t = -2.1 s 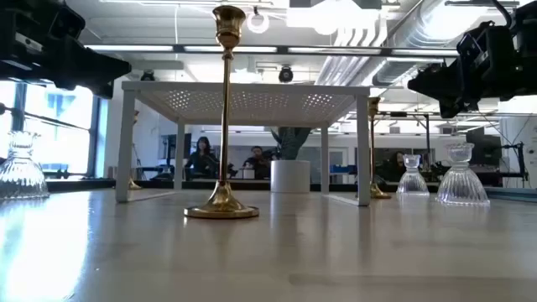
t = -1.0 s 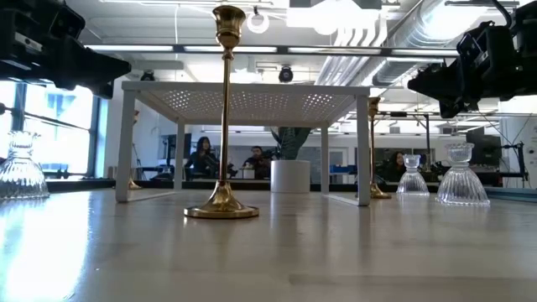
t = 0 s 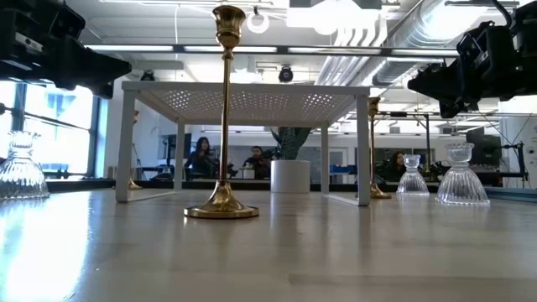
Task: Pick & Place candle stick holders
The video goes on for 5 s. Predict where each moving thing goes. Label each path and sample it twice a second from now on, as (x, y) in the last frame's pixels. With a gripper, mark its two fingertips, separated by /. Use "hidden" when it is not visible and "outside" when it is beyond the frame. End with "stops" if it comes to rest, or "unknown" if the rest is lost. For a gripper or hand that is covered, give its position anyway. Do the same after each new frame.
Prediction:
robot's left gripper: (129, 72)/(128, 72) (128, 72)/(128, 72) (128, 72)/(128, 72) (129, 72)/(128, 72) (129, 72)/(128, 72) (128, 72)/(128, 72) (128, 72)/(128, 72) (128, 70)/(128, 70) (135, 74)/(135, 73) (133, 65)/(133, 65) (143, 73)/(143, 73)
robot's right gripper: (408, 85)/(408, 85) (408, 85)/(408, 85) (408, 85)/(408, 85) (408, 85)/(408, 85) (408, 85)/(408, 85) (408, 85)/(408, 85) (408, 85)/(408, 85) (408, 81)/(408, 81) (408, 79)/(408, 80) (406, 82)/(405, 90) (418, 93)/(434, 100)

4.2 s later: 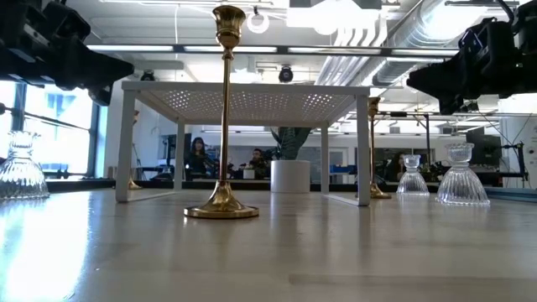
robot's left gripper: (132, 68)/(132, 68) (139, 70)/(139, 70) (143, 69)/(143, 69) (139, 58)/(139, 58) (139, 58)/(139, 58) (140, 54)/(139, 54) (140, 54)/(139, 54) (140, 55)/(139, 55) (140, 55)/(140, 55) (140, 55)/(140, 55) (139, 66)/(139, 66)
robot's right gripper: (409, 77)/(407, 82) (406, 89)/(413, 96) (415, 95)/(434, 104) (407, 95)/(426, 99) (421, 116)/(442, 120) (420, 128)/(439, 130) (407, 138)/(427, 139) (403, 150)/(424, 147) (403, 158)/(425, 154) (399, 167)/(420, 164) (399, 170)/(420, 166)

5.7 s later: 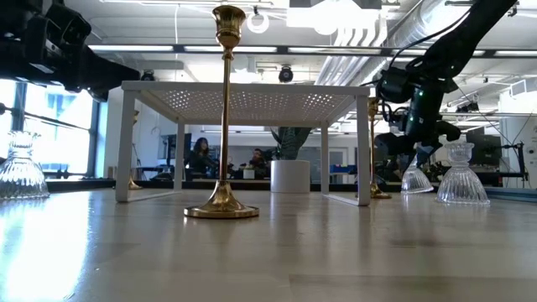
clear glass candle holder: (415, 174) (417, 174) (419, 172) (419, 159) (418, 121) (416, 75) (372, 49) (326, 51) (305, 73) (298, 86) (306, 87)
robot's right gripper: (406, 168)/(415, 165) (407, 168)/(415, 165) (408, 169)/(416, 166) (407, 153)/(415, 151) (409, 116)/(416, 115) (405, 65)/(412, 67) (369, 28)/(373, 35) (317, 28)/(320, 36) (298, 57)/(303, 63) (290, 73)/(294, 77) (298, 80)/(303, 84)

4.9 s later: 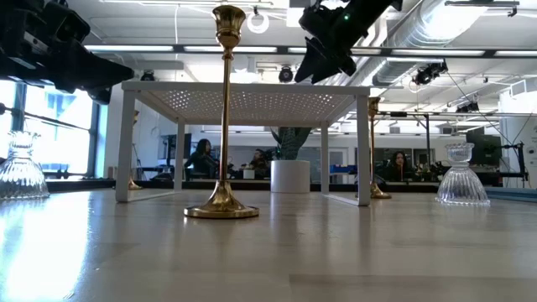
robot's left gripper: (131, 72)/(131, 72) (131, 73)/(131, 73) (131, 73)/(131, 73) (131, 73)/(131, 73) (131, 73)/(131, 73) (132, 73)/(132, 73) (130, 41)/(125, 36) outside (114, 6)/(121, 1) outside (138, 32)/(145, 30)
robot's right gripper: (297, 80)/(302, 83) (301, 84)/(307, 87) (300, 83)/(306, 87) (299, 82)/(308, 87) (294, 77)/(305, 83) (303, 44)/(312, 54) outside/(322, 1) outside outside stops

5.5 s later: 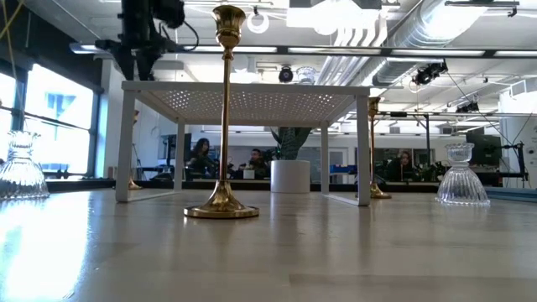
brass candlestick: (131, 151) (131, 151) (131, 151) (131, 151) (131, 151) (130, 151) (128, 150) (128, 136) (146, 91) (151, 46) (166, 9)
robot's left gripper: (130, 82)/(141, 82) (135, 95)/(145, 97) (134, 97)/(144, 98) (135, 97)/(145, 98) (132, 106)/(142, 107) (129, 115)/(138, 117) (131, 115)/(132, 115) (128, 101)/(128, 101) (139, 54)/(139, 54) (125, 9)/(125, 8) outside

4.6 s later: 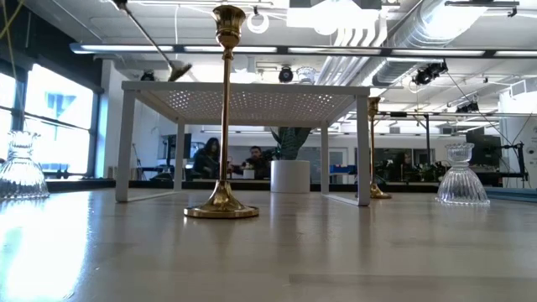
brass candlestick: (151, 40) (168, 4) hidden (267, 3) (303, 3) (316, 1) (314, 2) (312, 5) (312, 8) (327, 3) hidden
robot's left gripper: (122, 1)/(123, 1) outside outside outside outside outside outside outside outside outside outside

